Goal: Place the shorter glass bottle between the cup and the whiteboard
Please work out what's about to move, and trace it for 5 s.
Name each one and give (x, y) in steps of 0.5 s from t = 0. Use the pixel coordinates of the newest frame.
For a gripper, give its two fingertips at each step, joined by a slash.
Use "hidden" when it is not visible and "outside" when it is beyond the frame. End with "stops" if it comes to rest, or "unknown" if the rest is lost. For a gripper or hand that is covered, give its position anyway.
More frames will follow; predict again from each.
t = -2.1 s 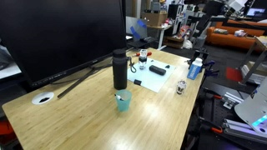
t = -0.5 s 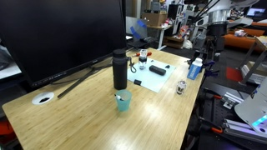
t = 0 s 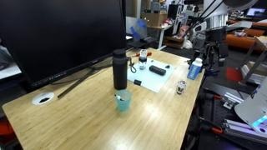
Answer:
gripper: (211, 64)/(220, 67) (209, 70)/(222, 73) (208, 69)/(222, 73) (209, 75)/(226, 77) (209, 81)/(228, 81) (203, 82)/(220, 83) (186, 78)/(198, 84) (177, 77)/(185, 85) (179, 78)/(186, 87) (181, 82)/(186, 88) (182, 84)/(185, 88)

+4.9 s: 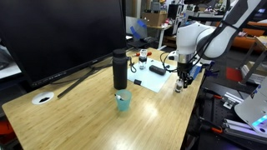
short clear glass bottle: (179, 85) (178, 84) (182, 82) (178, 84) (172, 92) (164, 94) (153, 92) (150, 93) stops
gripper: (182, 84)/(185, 88) (181, 82)/(184, 86) (184, 80)/(189, 84) (178, 81)/(184, 85) (171, 89)/(179, 91) (163, 91)/(170, 92) (151, 89)/(158, 92) (150, 89)/(156, 93) (148, 88)/(159, 94) (146, 84)/(159, 91) (150, 76)/(162, 84)

